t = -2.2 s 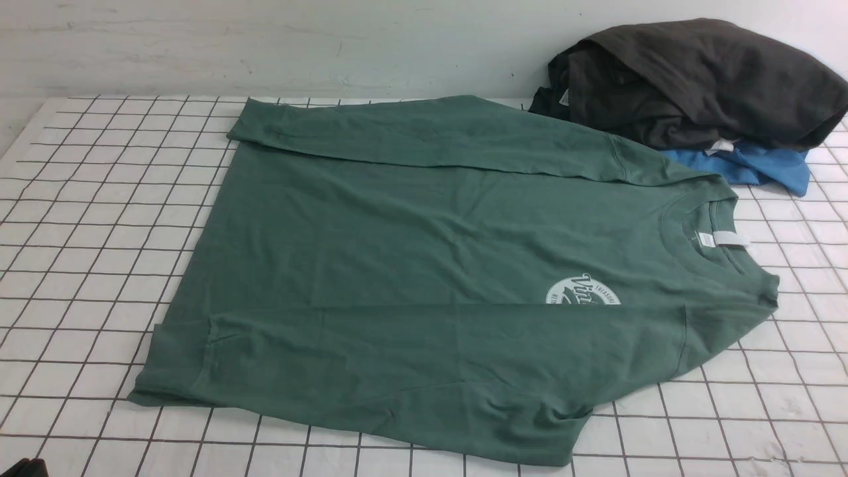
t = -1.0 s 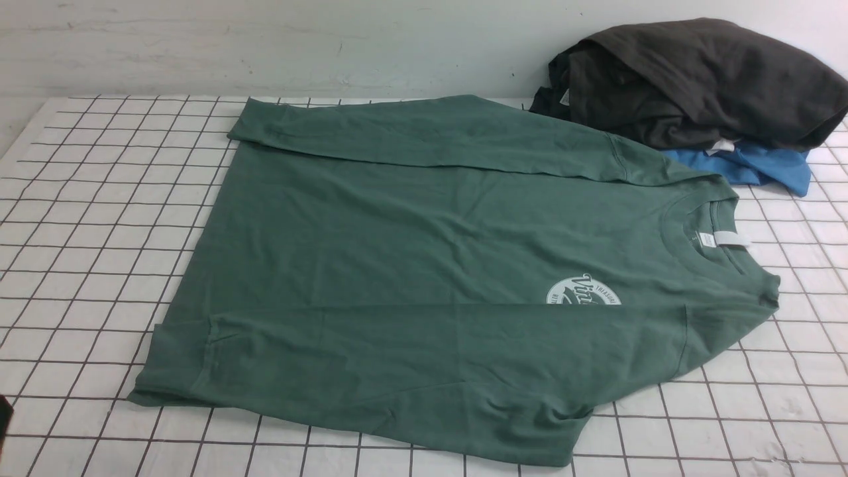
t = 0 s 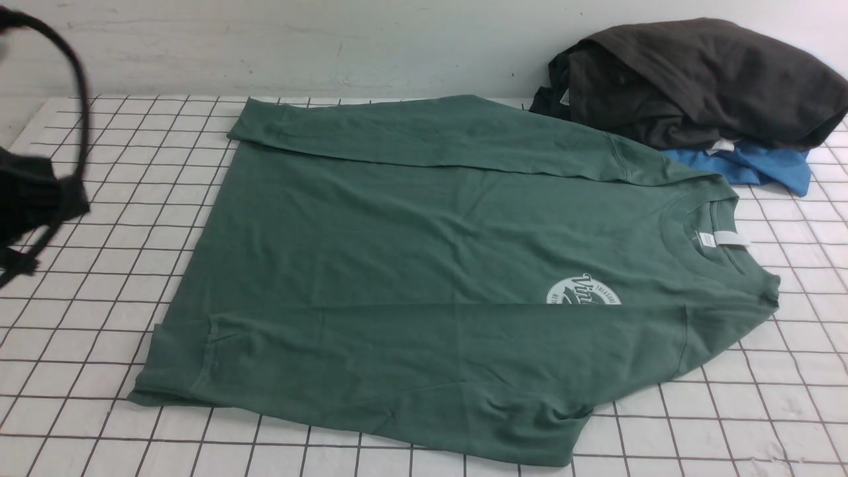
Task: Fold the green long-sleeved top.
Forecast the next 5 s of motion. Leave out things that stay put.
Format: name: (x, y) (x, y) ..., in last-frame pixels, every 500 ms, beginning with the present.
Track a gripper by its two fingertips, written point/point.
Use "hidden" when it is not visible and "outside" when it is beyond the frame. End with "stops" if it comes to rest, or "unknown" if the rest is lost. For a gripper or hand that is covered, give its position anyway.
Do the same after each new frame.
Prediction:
green long-sleeved top: (444, 274) (444, 274) (444, 274) (441, 261) stops
robot's left gripper: (53, 177)/(53, 177) (163, 306)/(178, 306) (182, 339)/(196, 339) (206, 157)/(210, 158) (225, 157)/(241, 158) (207, 135)/(236, 129) (233, 136)/(239, 134) (177, 81)/(183, 81) (101, 269)/(131, 272) (124, 383)/(169, 383) (147, 395)/(148, 395)
robot's right gripper: outside (704, 388)/(704, 388) (656, 387)/(656, 387) (658, 376)/(658, 375) (659, 368)/(660, 367) (650, 391)/(651, 390) (649, 390)/(649, 390) (633, 341)/(636, 339) (591, 379)/(626, 339) (583, 369)/(599, 352) (619, 360)/(619, 360)

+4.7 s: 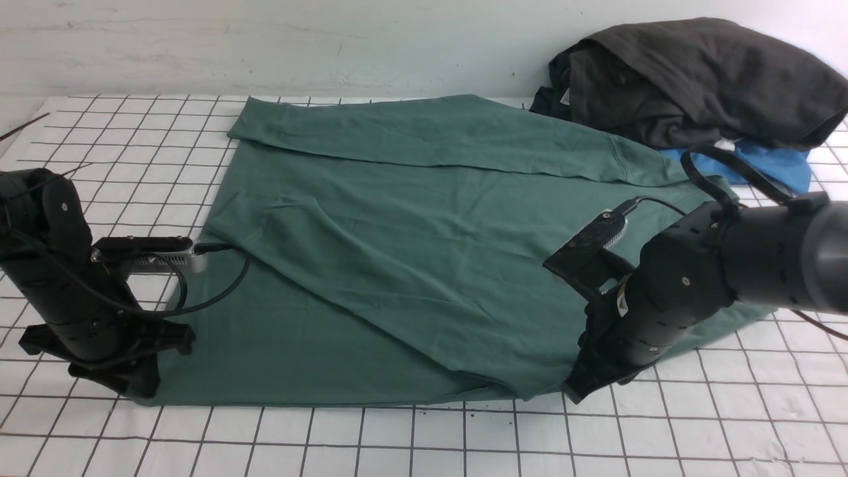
green long-sleeved top: (439, 257) (436, 262) (435, 266) (436, 270) (440, 299) (443, 314) (443, 314) (443, 314) (443, 316) (444, 320) (444, 323)
robot's left gripper: (140, 393)/(156, 393) (140, 390)/(141, 390) (143, 399)/(144, 399) (145, 407)/(146, 407) (125, 427)/(127, 427) (135, 245)/(175, 247) (202, 155)/(243, 149) (252, 159)/(257, 159) (238, 98)/(241, 98) (204, 235)/(206, 235) (200, 257)/(213, 262)
robot's right gripper: (595, 367)/(597, 366) (627, 354)/(627, 353) (625, 365)/(660, 345) (646, 360)/(649, 359) (667, 380)/(670, 378) (665, 394)/(696, 377) (623, 350)/(648, 340) (601, 346)/(622, 340) (654, 306)/(676, 296) (676, 283)/(699, 273) (650, 267)/(671, 256)

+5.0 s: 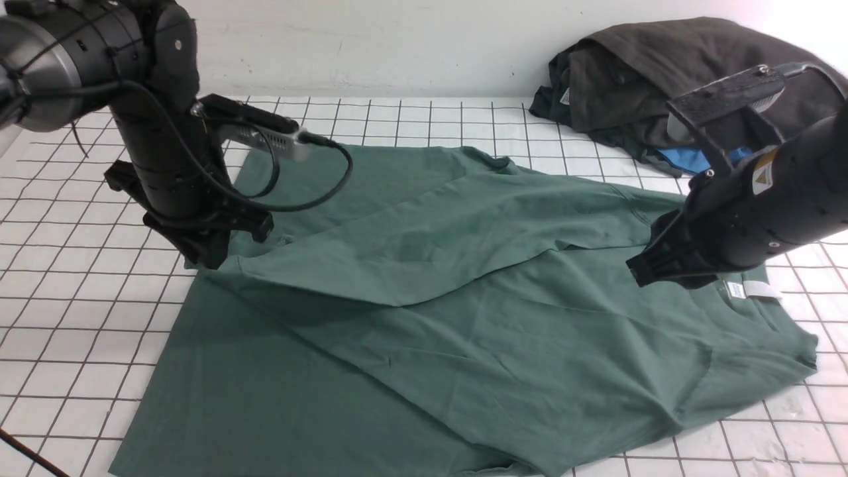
green long-sleeved top: (444, 323) (444, 323) (449, 320) (471, 309) (472, 308) (475, 283) (477, 242) (475, 218) stops
robot's left gripper: (200, 257)/(213, 262) (146, 386)/(178, 433) (174, 462)/outside (170, 378)/(170, 379) (177, 373)/(178, 374) (173, 376)/(174, 377) (228, 182)/(229, 183) (262, 107)/(262, 107) (230, 79)/(270, 89) (289, 218)/(293, 218) (253, 136)/(254, 136)
robot's right gripper: (650, 267)/(671, 256) (608, 309)/(624, 294) (581, 314)/(596, 300) (632, 330)/(641, 311) (703, 438)/(716, 386) (719, 376)/(720, 374) (753, 248)/(754, 245) (654, 142)/(655, 140) (655, 125)/(683, 106) (673, 229)/(673, 228) (632, 149)/(633, 149)

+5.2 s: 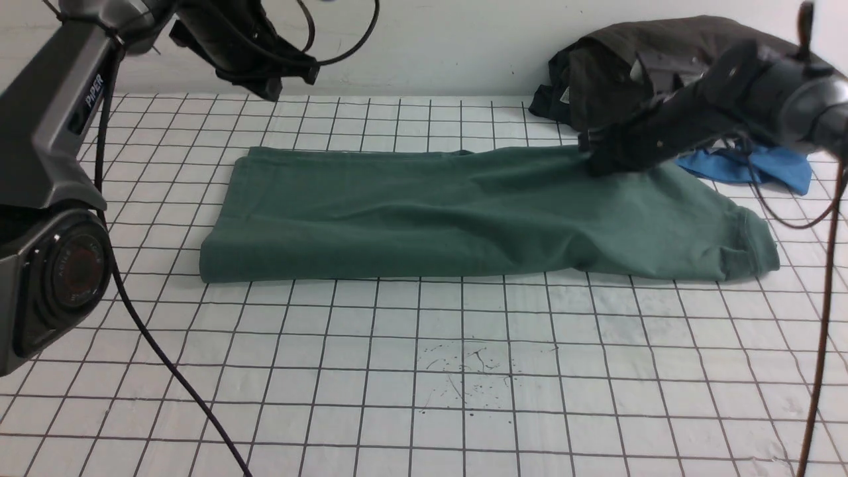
green long-sleeved top: (477, 216) (477, 217) (477, 217) (477, 217) (476, 210) (468, 209) (445, 221) stops
robot's left gripper: (271, 93)/(272, 94) outside (112, 221)/(113, 222) (64, 324)/(65, 325) (57, 337)/(59, 338) (92, 327)/(94, 328) (94, 327)/(96, 328) (91, 287)/(92, 288) (20, 400)/(22, 401) outside outside
robot's right gripper: (592, 166)/(593, 166) (695, 108)/(708, 109) (718, 245)/(780, 248) (732, 253)/(745, 255) (817, 95)/(821, 95) (392, 152)/(395, 152) (335, 130)/(368, 126) (326, 245)/(326, 245) outside (743, 60)/(744, 60) (763, 403)/(764, 403)

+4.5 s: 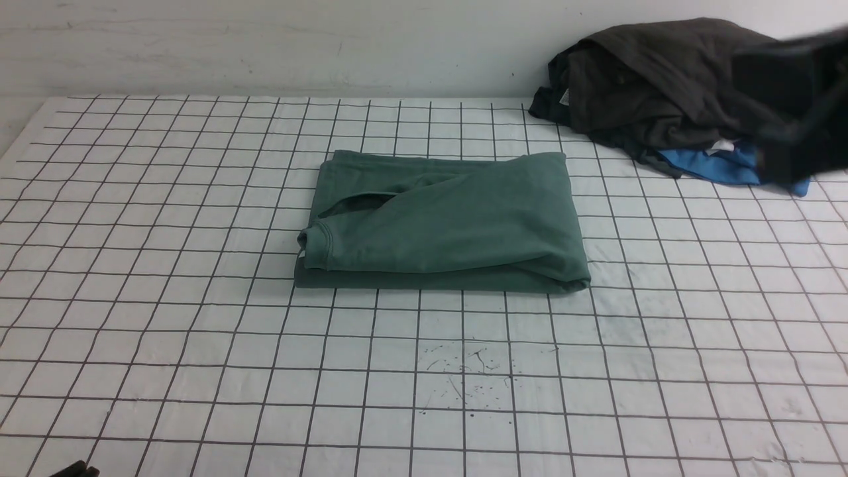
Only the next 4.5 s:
robot's right gripper: (755, 75)/(756, 75) (760, 428)/(761, 428) outside outside stops

